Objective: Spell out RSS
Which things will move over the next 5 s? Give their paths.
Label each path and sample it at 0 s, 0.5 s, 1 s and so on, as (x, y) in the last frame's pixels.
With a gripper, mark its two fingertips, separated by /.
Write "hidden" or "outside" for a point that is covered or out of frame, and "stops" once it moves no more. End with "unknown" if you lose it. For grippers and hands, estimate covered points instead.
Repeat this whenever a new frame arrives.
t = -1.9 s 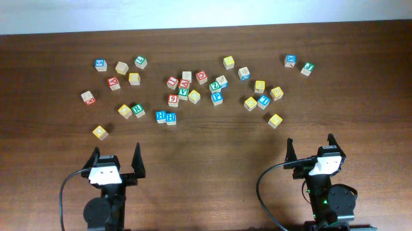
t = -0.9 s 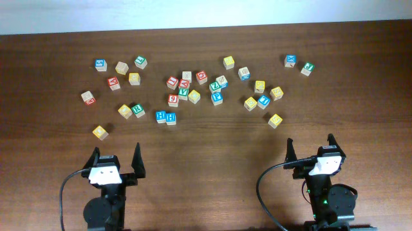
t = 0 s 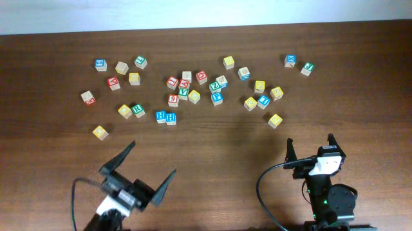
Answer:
green R letter block: (138, 110) (138, 110) (138, 110) (138, 110) hidden hidden hidden (141, 112) (145, 111) (147, 110) hidden
robot's left gripper: (137, 144)/(172, 168) (130, 106)/(166, 131) (128, 102)/(157, 96) (115, 116)/(146, 102) (123, 125)/(150, 108) (130, 122)/(148, 110) (131, 117)/(145, 107) (134, 112)/(141, 107) (132, 111)/(139, 107) (128, 114)/(146, 104) (138, 116)/(153, 106)

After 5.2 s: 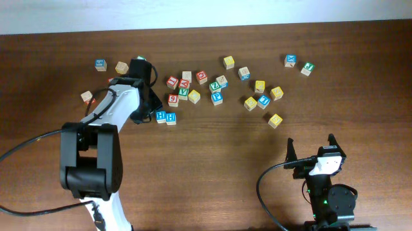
green R letter block: hidden hidden (145, 116) (168, 143) (184, 165) (171, 148) (164, 145) (161, 144) stops
robot's left gripper: (141, 116)/(153, 107) (141, 111)/(150, 105) (143, 112)/(147, 109) (168, 140)/(172, 137) (191, 168)/(195, 164) (165, 148)/(167, 142) (163, 149)/(164, 142) (147, 148)/(152, 122) (67, 120)/(92, 92) (65, 165)/(83, 131) (66, 165)/(83, 131)
robot's right gripper: (290, 139)/(324, 137) (290, 139)/(324, 137) (290, 139)/(324, 137) (290, 139)/(324, 137) (290, 139)/(324, 137) (290, 139)/(324, 137) (290, 139)/(324, 137) (290, 139)/(324, 137) (290, 139)/(324, 137) (283, 141)/(315, 136) (281, 161)/(304, 133)

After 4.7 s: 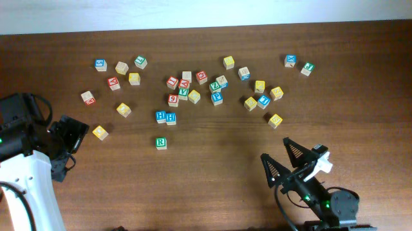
yellow S letter block: (276, 121) (276, 121) (276, 121) (276, 121) (276, 121) (276, 122) (274, 123) (251, 127) hidden hidden hidden
robot's right gripper: (264, 155)/(282, 142) (290, 131)/(323, 121) (255, 104)/(277, 115) (266, 121)/(286, 130) (269, 118)/(283, 125) (270, 118)/(283, 124) (272, 120)/(279, 123) (257, 116)/(264, 118) (207, 135)/(214, 135) (203, 137)/(210, 137) (199, 137)/(209, 136)

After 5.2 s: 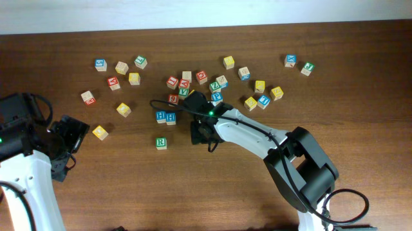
yellow S letter block: (277, 93) (277, 93) hidden (277, 93) (277, 93) (277, 93) (277, 93) (276, 94) (255, 111) (235, 128) (226, 137)
robot's right gripper: (197, 137)/(211, 136) (202, 116)/(223, 117) (291, 97)/(291, 97) (280, 81)/(309, 89) (273, 81)/(290, 98) (271, 82)/(282, 96) (272, 86)/(280, 97) (272, 89)/(277, 95) (271, 93)/(276, 95) (222, 133)/(228, 132) (221, 138)/(228, 137)

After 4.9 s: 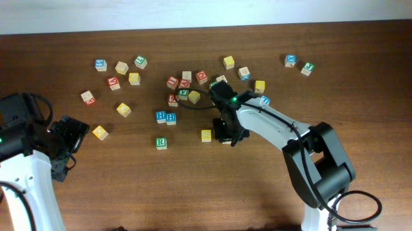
green R letter block: (161, 143) (161, 143) (161, 143) (161, 143) (161, 143) (161, 143) (161, 143) (161, 143) (161, 143) (171, 141) (181, 139)
robot's left gripper: (66, 165)/(83, 131) (66, 165)/(83, 131) (66, 165)/(83, 131) (67, 165)/(83, 131) (75, 165)/(91, 131) (145, 149)/(174, 141) (146, 141)/(168, 139) (151, 145)/(166, 143) (157, 144)/(163, 143) (189, 137)/(196, 136) (185, 136)/(194, 135)
robot's right gripper: (222, 139)/(229, 138) (219, 134)/(228, 133) (217, 134)/(227, 133) (222, 115)/(235, 114) (265, 107)/(295, 112) (264, 105)/(294, 109) (264, 105)/(294, 110) (264, 105)/(294, 110) (264, 105)/(294, 110) (263, 105)/(293, 110) (256, 112)/(286, 116)

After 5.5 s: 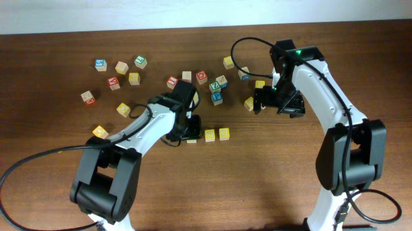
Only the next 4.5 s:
robot's left gripper: (184, 136)/(199, 135) (171, 113)/(177, 111) (140, 124)/(140, 124) (164, 139)/(164, 139) (171, 135)/(171, 135) (182, 135)/(182, 135) (186, 136)/(186, 136) (184, 138)/(184, 138) (132, 120)/(152, 112) (86, 142)/(112, 119)
robot's right gripper: (256, 112)/(286, 116) (254, 116)/(274, 118) (253, 125)/(253, 125) (242, 125)/(242, 126) (238, 127)/(238, 127) (230, 132)/(231, 132) (223, 134)/(223, 134) (223, 134)/(223, 134) (229, 115)/(229, 115) (205, 119)/(205, 119)

